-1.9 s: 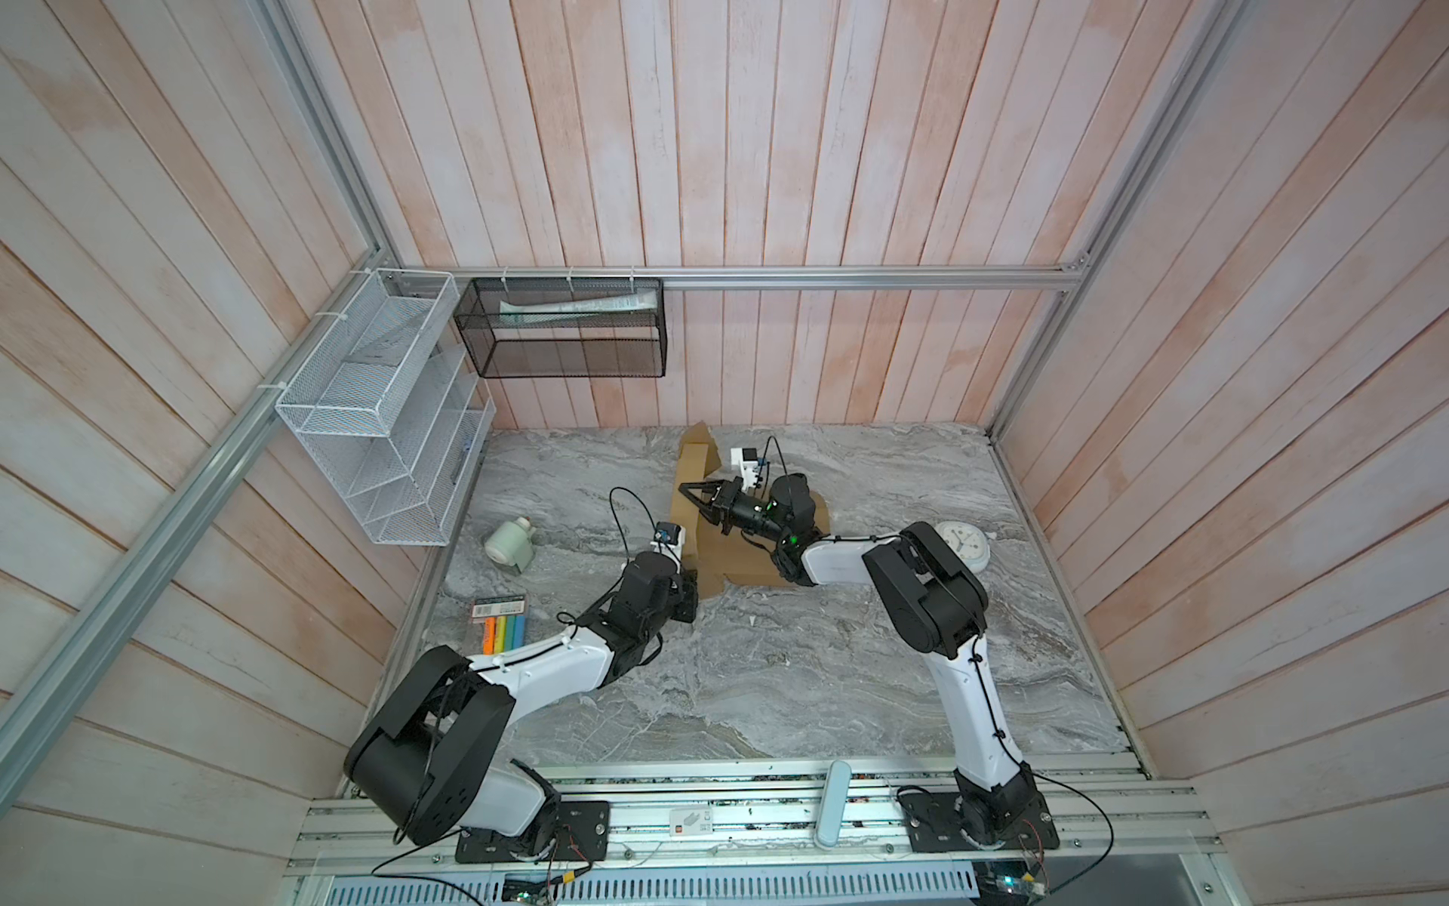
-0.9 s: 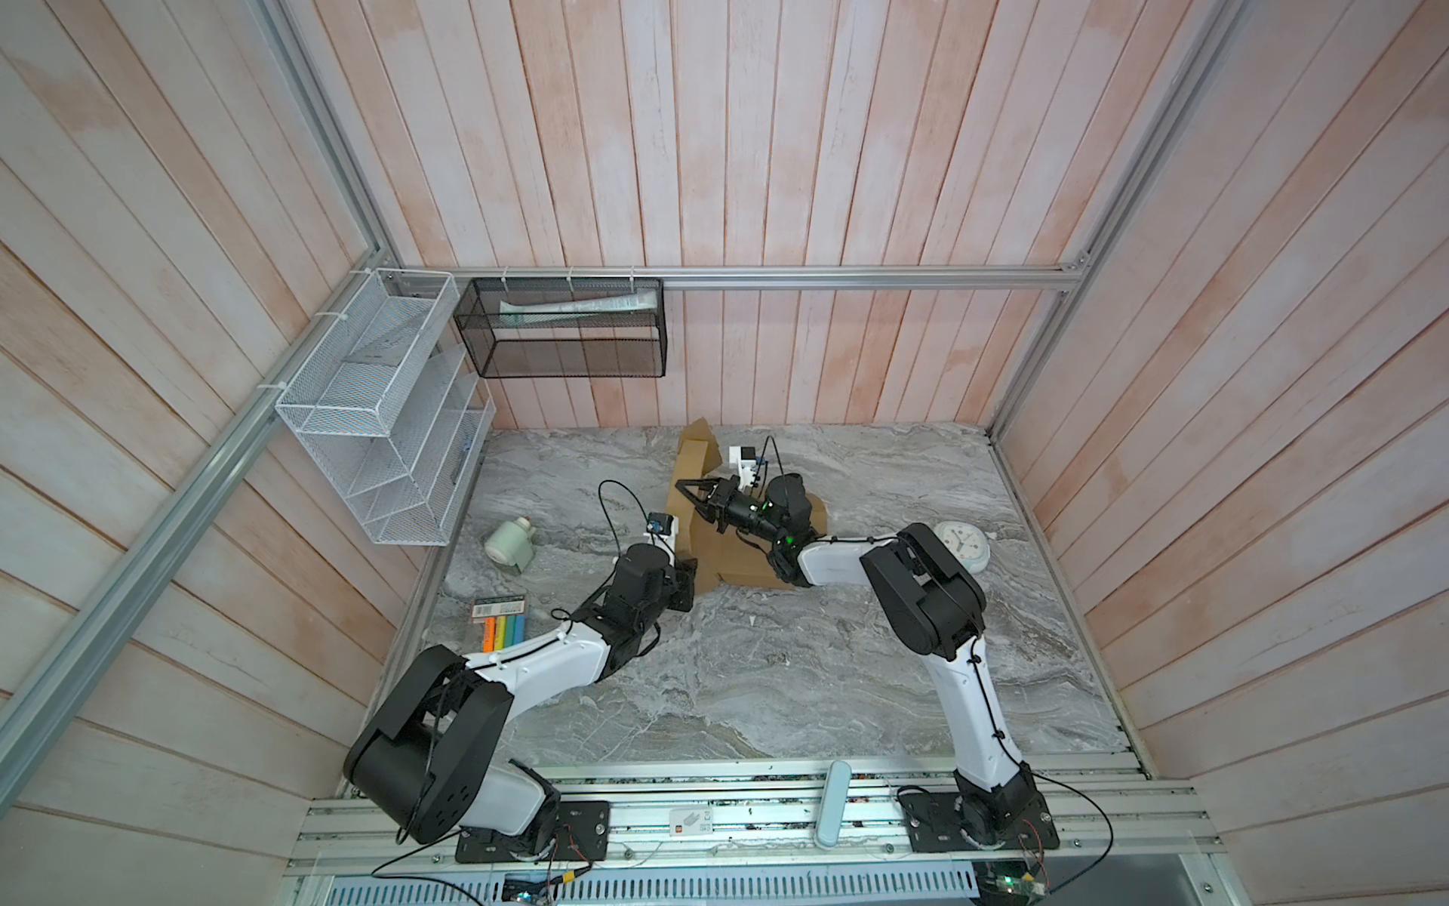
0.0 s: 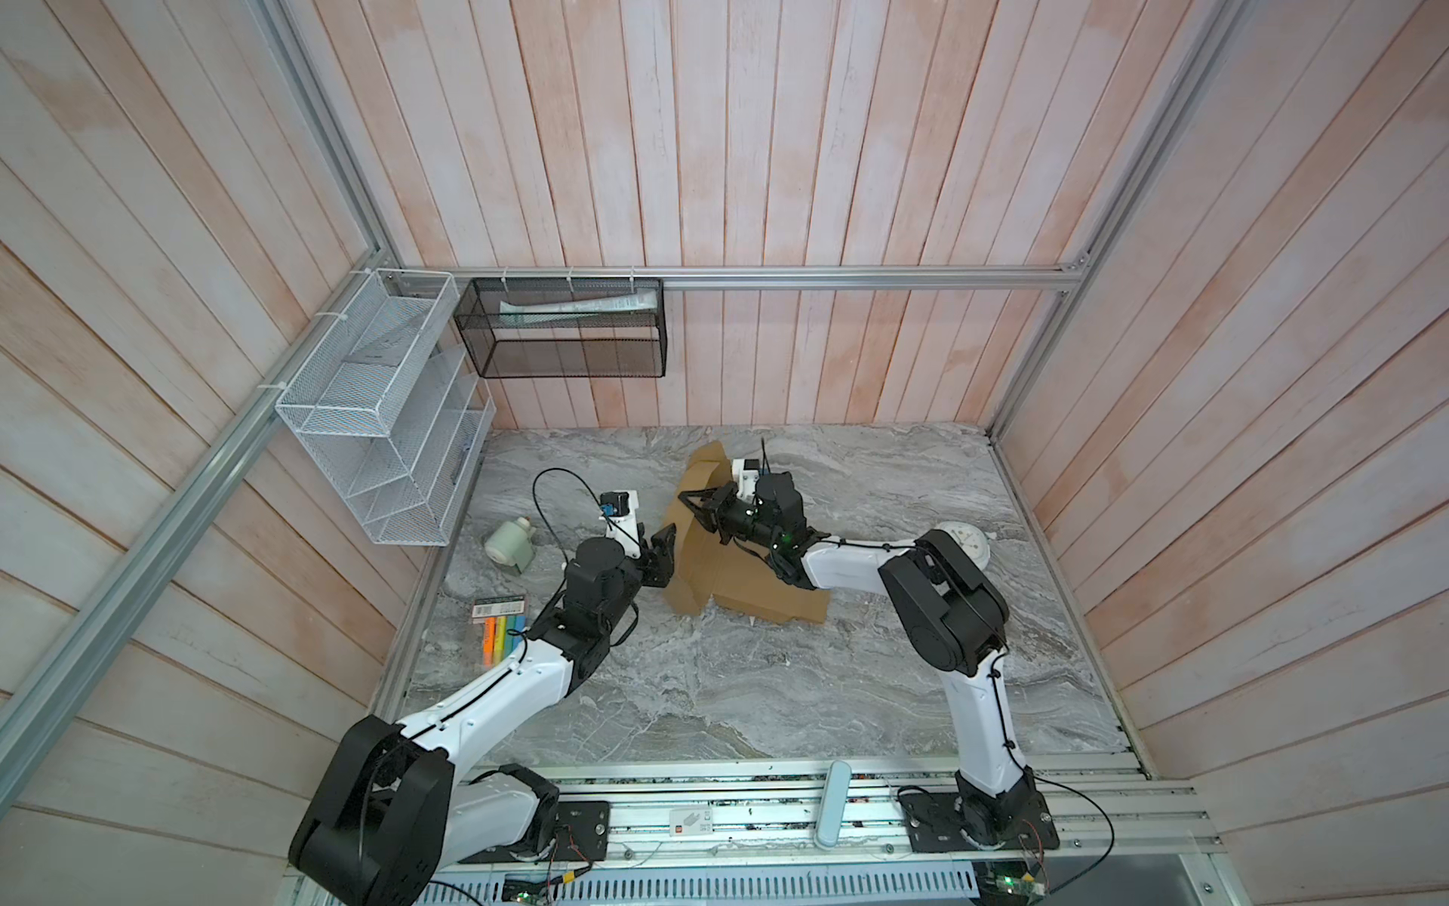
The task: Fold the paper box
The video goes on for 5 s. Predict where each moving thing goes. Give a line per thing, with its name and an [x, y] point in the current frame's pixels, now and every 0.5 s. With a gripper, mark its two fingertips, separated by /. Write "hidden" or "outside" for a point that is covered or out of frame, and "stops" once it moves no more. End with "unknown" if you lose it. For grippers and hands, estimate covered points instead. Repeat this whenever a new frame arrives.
robot's left gripper: [644, 526]/[673, 527] [635, 537]/[667, 538] [644, 512]/[683, 513] [660, 478]/[698, 476] [668, 494]/[704, 492] [676, 510]/[709, 506] [688, 509]/[717, 505] [689, 505]/[714, 501] [645, 499]/[674, 497] [632, 572]/[660, 572] [642, 555]/[666, 556]
robot's right gripper: [680, 495]/[680, 496] [689, 476]/[689, 477] [697, 466]/[697, 466] stops

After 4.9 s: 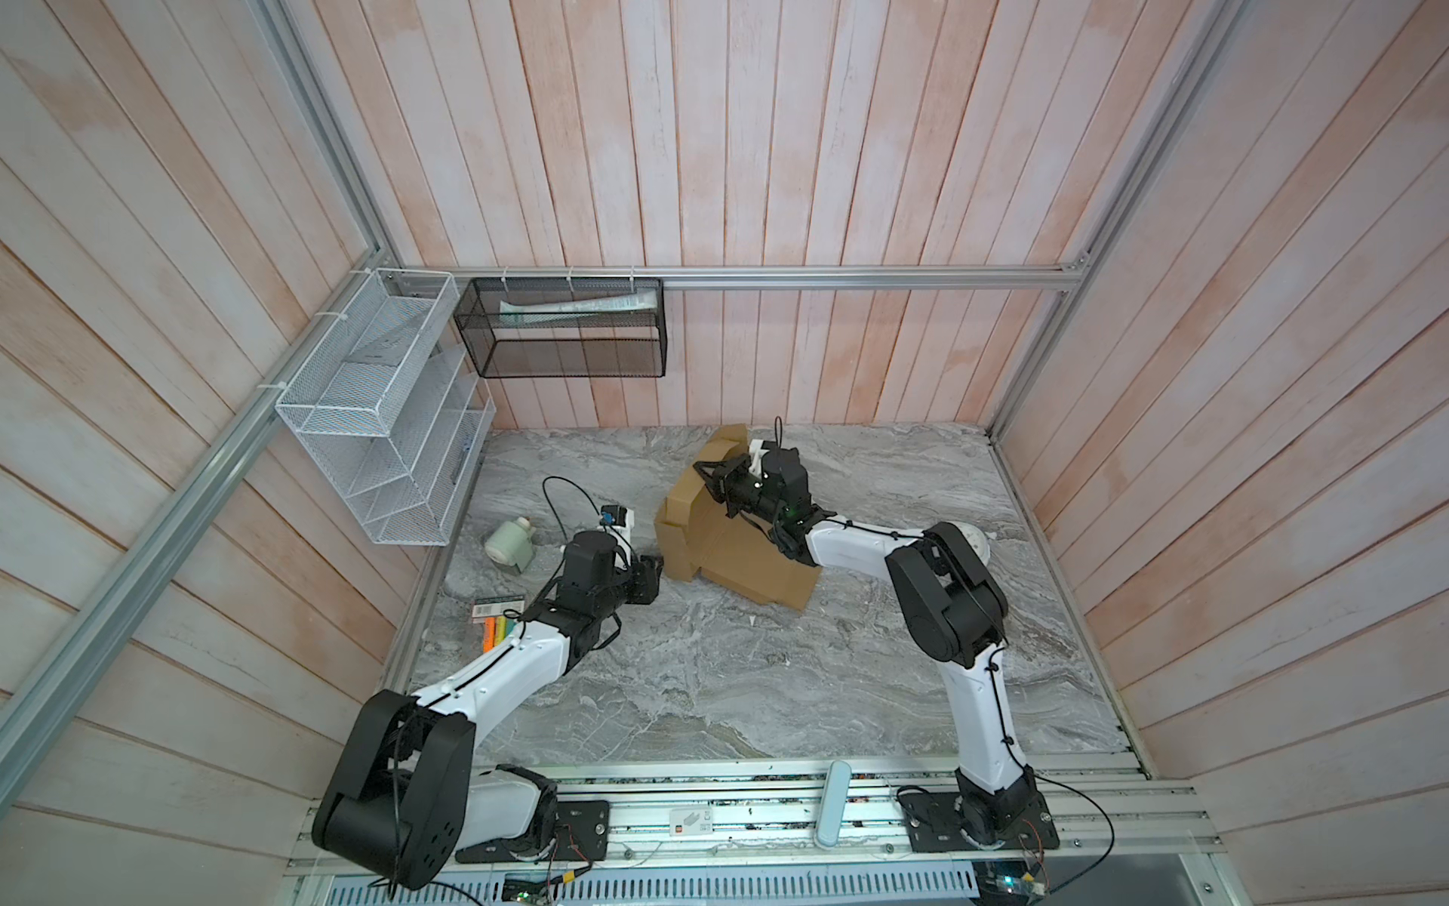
robot's left gripper: [637, 560]/[663, 560] [657, 541]/[678, 544] [671, 542]/[687, 545] [681, 540]/[697, 544] [682, 539]/[699, 541] [682, 537]/[695, 538] [684, 540]/[697, 541] [683, 539]/[696, 540] [679, 537]/[692, 538] [675, 535]/[689, 535] [658, 539]/[677, 540]

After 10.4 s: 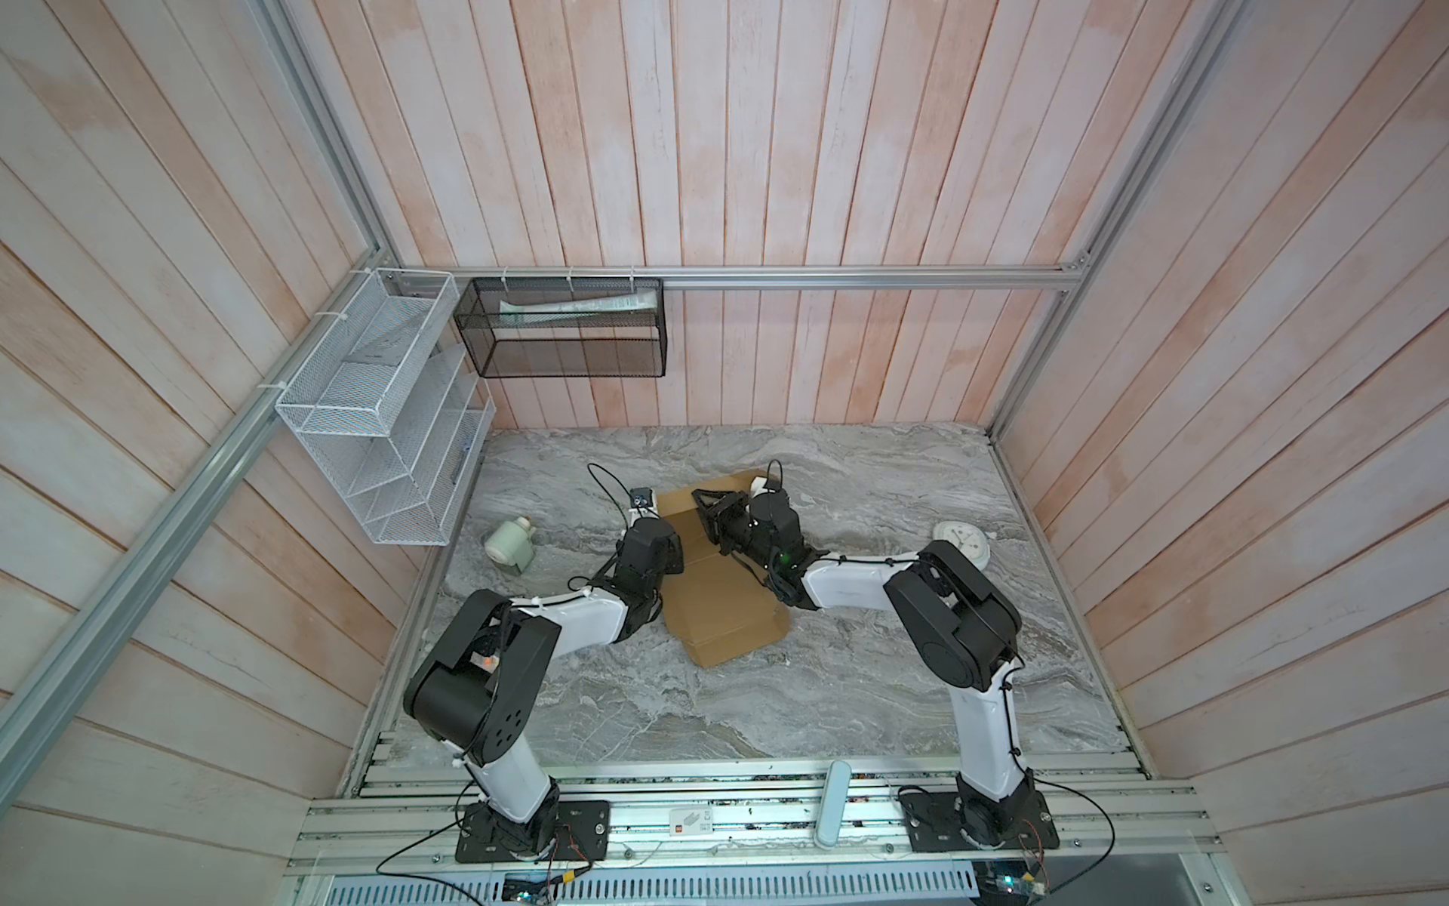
brown cardboard box: [722, 566] [716, 580] [711, 588] stops
robot's right gripper: [694, 493]/[696, 504] [706, 511]/[711, 528] [715, 508]/[726, 519] [696, 477]/[706, 482] [694, 495]/[702, 499] stops

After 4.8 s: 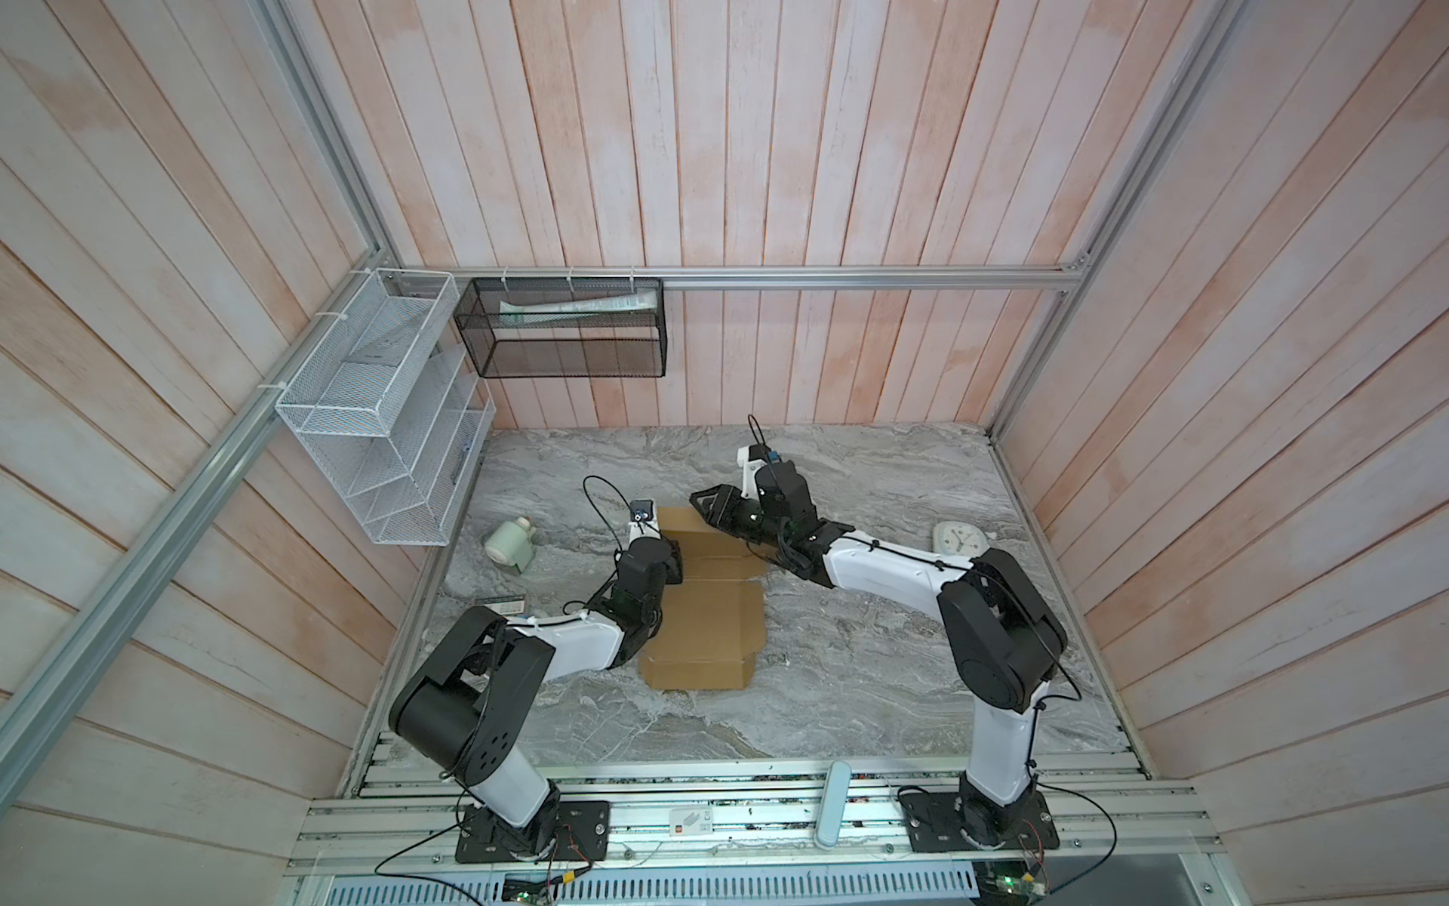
robot's right gripper: [692, 497]/[703, 503] [713, 484]/[738, 491] [731, 495]/[761, 500] [721, 515]/[751, 520] [711, 516]/[739, 522] [703, 514]/[729, 521] [690, 512]/[715, 519] [712, 511]/[741, 517] [723, 550]/[754, 554] [726, 556]/[756, 563] [730, 566]/[759, 574]

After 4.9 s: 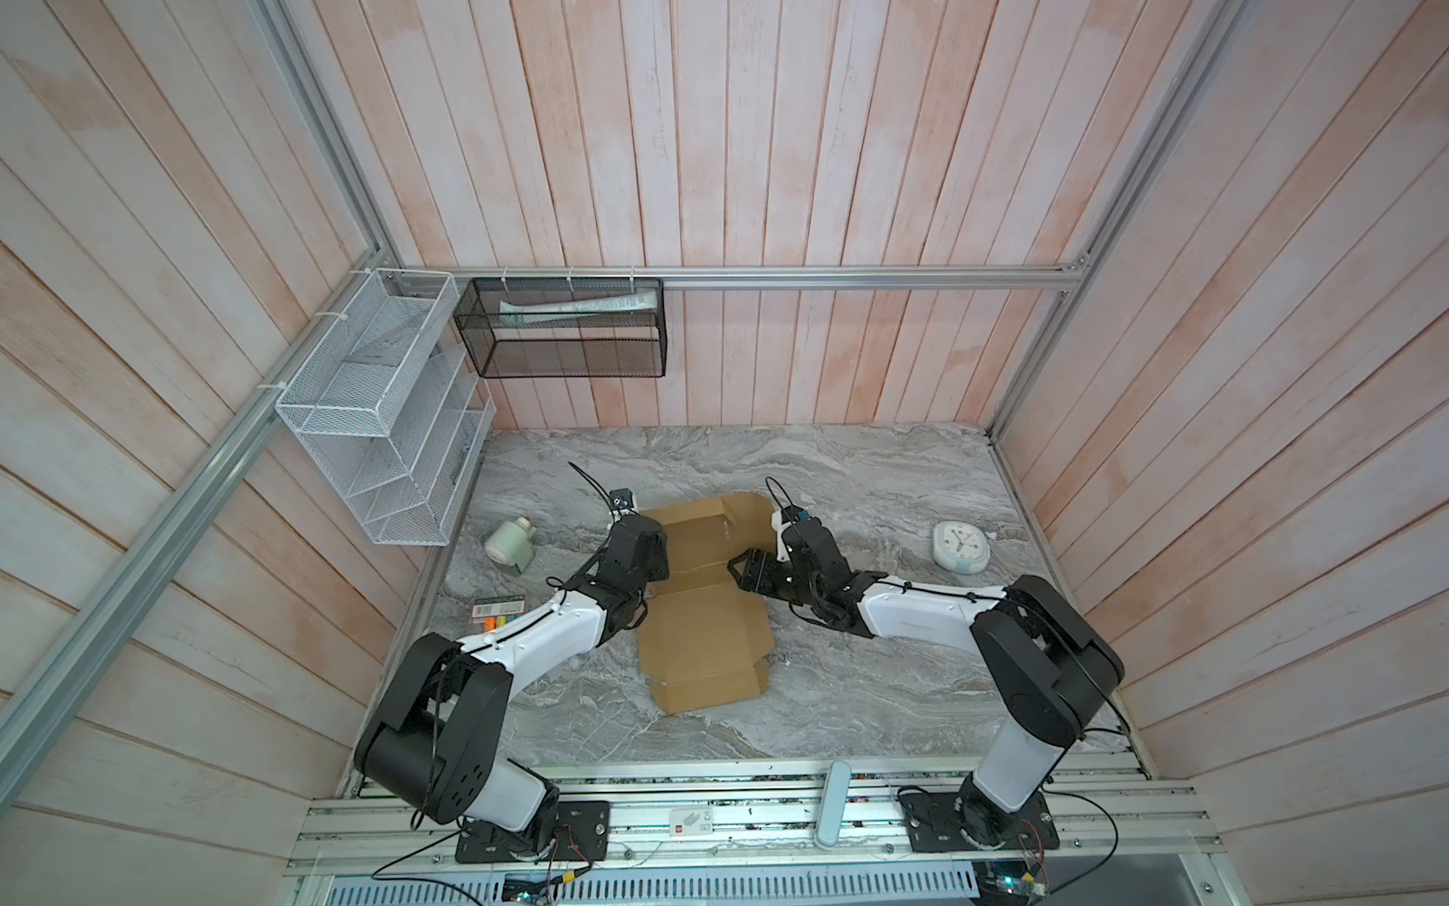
robot's right gripper: [730, 564]/[759, 572] [727, 567]/[756, 574] [709, 551]/[738, 552] [697, 555]/[726, 555] [711, 546]/[739, 547] [758, 520]/[784, 518] [812, 521]/[835, 521] [788, 544]/[803, 540] [768, 549]/[780, 543] [760, 544]/[772, 537] [749, 541]/[759, 534]

